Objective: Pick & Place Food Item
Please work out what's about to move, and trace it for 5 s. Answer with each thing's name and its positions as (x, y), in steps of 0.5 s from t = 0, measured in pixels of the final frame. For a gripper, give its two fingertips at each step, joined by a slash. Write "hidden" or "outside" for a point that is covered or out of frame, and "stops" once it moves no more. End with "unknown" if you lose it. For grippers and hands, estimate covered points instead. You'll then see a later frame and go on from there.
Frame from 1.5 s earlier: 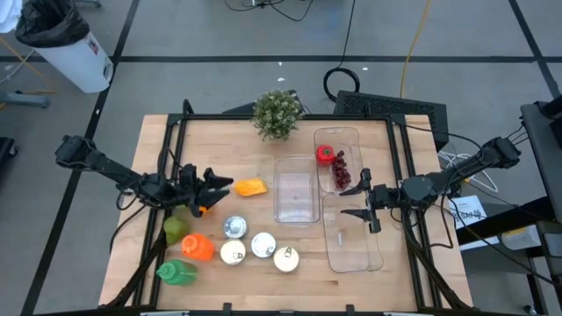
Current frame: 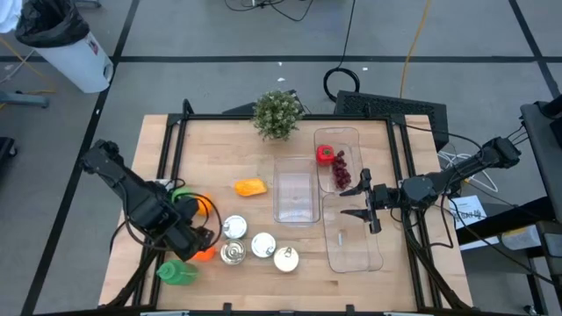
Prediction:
orange bottle: (198, 248) (198, 248) (198, 248) (198, 248) (198, 248) (198, 247) (199, 246) (200, 245) (203, 241) (212, 232) (229, 219)
robot's left gripper: (178, 232)/(198, 239) (177, 240)/(197, 247) (176, 238)/(196, 246) (179, 235)/(197, 244) (185, 235)/(202, 245) (183, 237)/(201, 248) (181, 237)/(198, 248) (184, 238)/(195, 246) (187, 235)/(196, 244) (197, 226)/(206, 235) (212, 217)/(218, 227)

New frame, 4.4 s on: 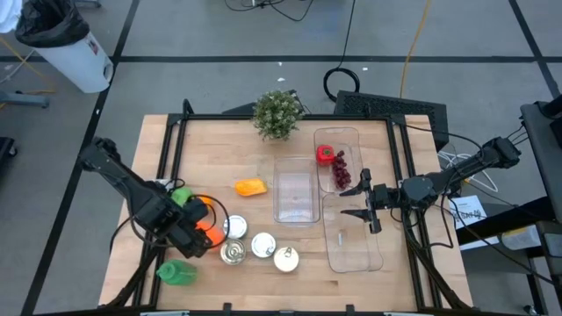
orange bottle: (208, 234) (225, 221) (242, 210) (255, 205) (267, 202) (271, 204) (269, 210) (280, 215) (313, 218) (339, 214) (342, 208)
robot's left gripper: (194, 228)/(202, 237) (207, 222)/(214, 232) (233, 197)/(238, 209) (255, 199)/(256, 213) (258, 191)/(259, 206) (268, 192)/(268, 207) (274, 197)/(273, 213) (256, 180)/(255, 203) (256, 182)/(258, 205) (253, 170)/(256, 189) (252, 171)/(255, 189)
robot's right gripper: (341, 210)/(339, 196) (339, 211)/(336, 197) (330, 215)/(328, 199) (297, 217)/(298, 193) (278, 216)/(277, 193) (271, 216)/(270, 194) (270, 213)/(269, 201) (274, 217)/(274, 207) (324, 222)/(324, 212) (341, 221)/(342, 212) (342, 210)/(344, 202)

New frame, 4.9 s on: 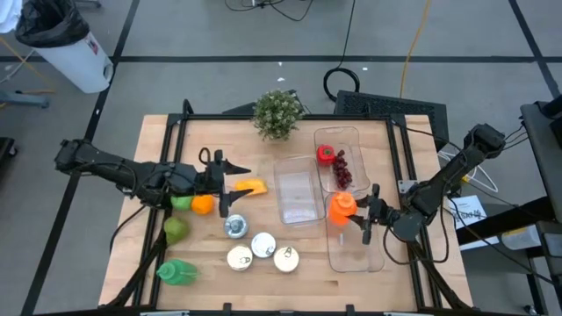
robot's right gripper: (342, 212)/(344, 203) (342, 209)/(344, 201) (341, 214)/(343, 202) (341, 215)/(344, 202) (341, 215)/(344, 199) (330, 219)/(333, 198) (320, 219)/(323, 200) (321, 212)/(323, 200) (325, 213)/(328, 201) (329, 207)/(333, 195) (336, 205)/(339, 194)

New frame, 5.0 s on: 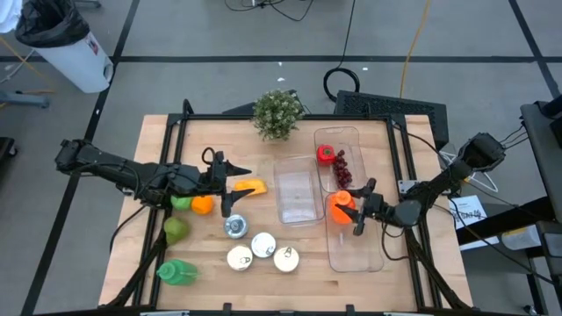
robot's left gripper: (253, 171)/(256, 189) (253, 171)/(256, 189) (253, 171)/(256, 189) (253, 171)/(256, 189) (253, 172)/(257, 189) (255, 199)/(257, 214) (199, 230)/(209, 242) (164, 253)/(180, 261) (154, 267)/(171, 274) (157, 271)/(173, 278) (170, 267)/(184, 277)
robot's right gripper: (336, 205)/(339, 194) (333, 207)/(335, 194) (332, 209)/(336, 192) (338, 213)/(341, 195) (359, 209)/(362, 190) (363, 209)/(366, 191) (363, 209)/(366, 191) (363, 209)/(366, 191) (363, 209)/(366, 191) (361, 202)/(366, 185) (361, 202)/(366, 185)

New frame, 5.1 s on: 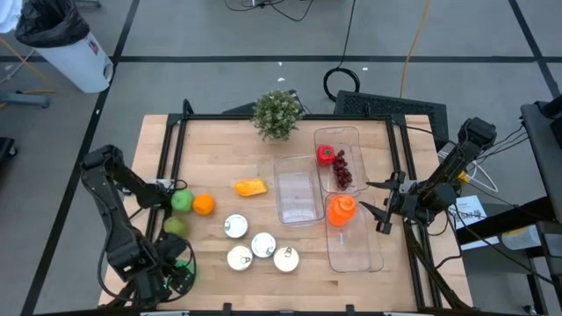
green bottle: (178, 273) (196, 257) (219, 238) (255, 211) (284, 212) (293, 215) (292, 215) (290, 215) (303, 222) (326, 236) (349, 249)
robot's left gripper: (171, 266)/(184, 276) (174, 261)/(183, 270) (205, 228)/(209, 240) (235, 208)/(242, 221) (267, 211)/(270, 225) (276, 211)/(278, 225) (276, 211)/(277, 225) (276, 205)/(279, 225) (264, 211)/(263, 241) (261, 201)/(265, 230) (263, 192)/(269, 218)
robot's right gripper: (361, 202)/(366, 185) (361, 202)/(366, 185) (361, 202)/(366, 185) (360, 203)/(364, 186) (339, 226)/(346, 205) (313, 238)/(314, 211) (297, 228)/(295, 204) (296, 224)/(294, 209) (323, 231)/(322, 220) (351, 248)/(348, 237) (354, 258)/(350, 248)

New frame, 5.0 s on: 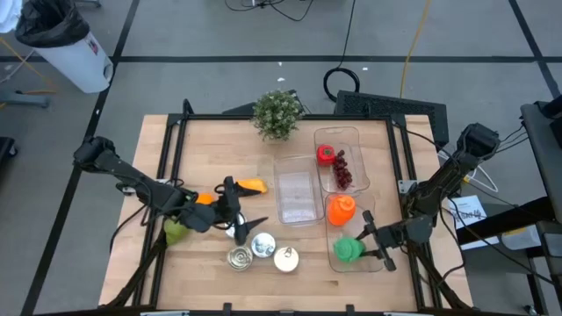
green bottle: (349, 249) (350, 255) (342, 249) (342, 249) (343, 244) (342, 240) (342, 240) (342, 242) (342, 243) (342, 246) (343, 248)
robot's right gripper: (354, 258)/(350, 248) (356, 260)/(351, 251) (347, 255)/(343, 245) (348, 258)/(342, 243) (349, 260)/(341, 242) (334, 252)/(331, 233) (322, 242)/(323, 225) (324, 243)/(325, 228) (325, 244)/(324, 228) (324, 242)/(324, 225) (329, 246)/(329, 229)

